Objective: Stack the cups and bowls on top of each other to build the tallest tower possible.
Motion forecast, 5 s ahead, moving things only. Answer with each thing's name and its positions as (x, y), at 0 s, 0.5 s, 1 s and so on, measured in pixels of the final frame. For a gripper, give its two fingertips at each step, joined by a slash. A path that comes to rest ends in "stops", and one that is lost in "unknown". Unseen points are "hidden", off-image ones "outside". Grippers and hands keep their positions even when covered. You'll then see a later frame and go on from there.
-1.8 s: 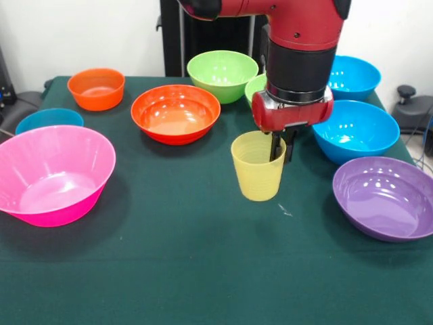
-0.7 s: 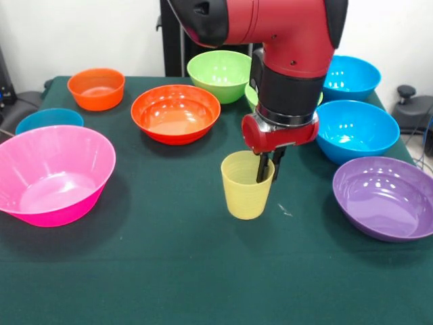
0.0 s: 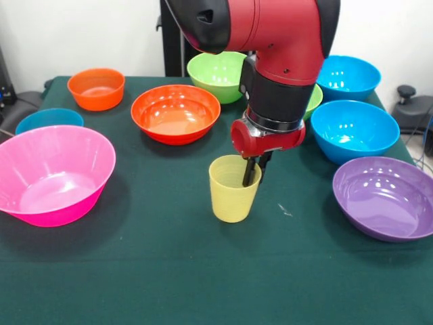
yellow plastic cup: (234, 188) (229, 189) (225, 197) (223, 203) stops
gripper: (255, 186)/(255, 186) (247, 187)/(247, 187) (254, 185)/(238, 189) (255, 185)/(235, 190) (255, 185)/(235, 190) (254, 180)/(233, 184) (251, 160)/(228, 163) (249, 154)/(227, 157) (232, 150)/(209, 153) (228, 157)/(206, 159) (219, 161)/(196, 159)

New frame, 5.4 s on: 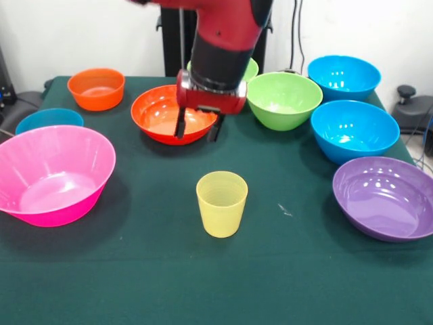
gripper: (209, 144)/(185, 140) (205, 117)/(179, 111) (207, 108)/(182, 103) (212, 101)/(190, 95) (193, 71)/(174, 63) (176, 54)/(158, 46) (161, 56)/(146, 47) (165, 66)/(151, 57) (167, 70)/(153, 63) (162, 70)/(146, 62) (154, 74)/(139, 68)

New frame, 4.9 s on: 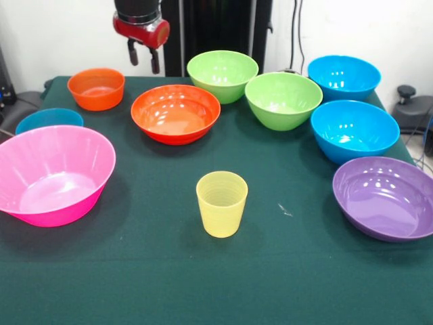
gripper: (156, 73)/(140, 66) (151, 79)/(135, 73) (154, 83)/(138, 77) (151, 84)/(135, 79) (134, 77)/(117, 72) (122, 73)/(105, 67) (124, 79)/(107, 73) (135, 88)/(118, 82) (146, 99)/(129, 93) (142, 99)/(125, 94) (130, 95)/(112, 89)

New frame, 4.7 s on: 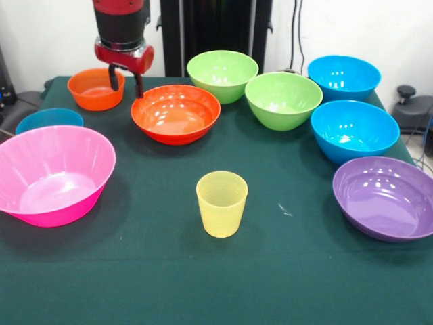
small orange bowl: (97, 89) (97, 89) (97, 89) (97, 89) (97, 89) (101, 90) (108, 91) stops
gripper: (139, 98)/(121, 92) (121, 92)/(104, 86) (112, 90)/(95, 83) (108, 85)/(92, 78) (111, 83)/(96, 75) (122, 89)/(107, 82) (130, 91)/(115, 85) (130, 91)/(116, 85) (121, 83)/(106, 76) (115, 76)/(99, 68) (119, 70)/(103, 63)

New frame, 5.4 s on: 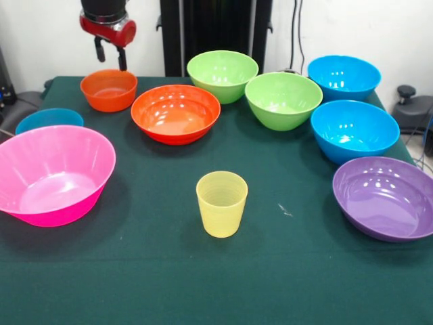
gripper: (122, 70)/(107, 64) (131, 70)/(115, 63) (140, 73)/(125, 68) (149, 76)/(133, 72) (152, 78)/(136, 74) (154, 78)/(137, 74) (153, 78)/(136, 75) (146, 76)/(129, 72) (150, 77)/(133, 74) (163, 82)/(145, 80) (166, 82)/(148, 80)

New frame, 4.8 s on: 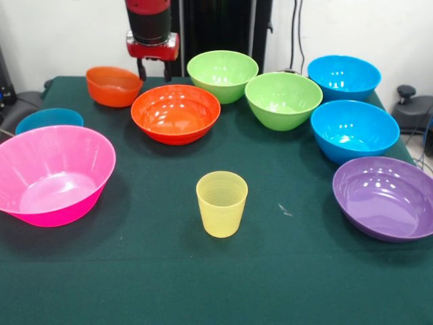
small orange bowl: (114, 87) (111, 88) (109, 94) (109, 95) (109, 95) (110, 92) (111, 83) (100, 93) (95, 97) stops
gripper: (167, 82)/(149, 81) (163, 81)/(145, 79) (156, 77)/(138, 75) (148, 76)/(129, 73) (142, 75)/(123, 72) (143, 76)/(124, 73) (154, 81)/(136, 79) (158, 83)/(141, 81) (159, 83)/(142, 82) (158, 84)/(140, 82) (150, 82)/(131, 79)

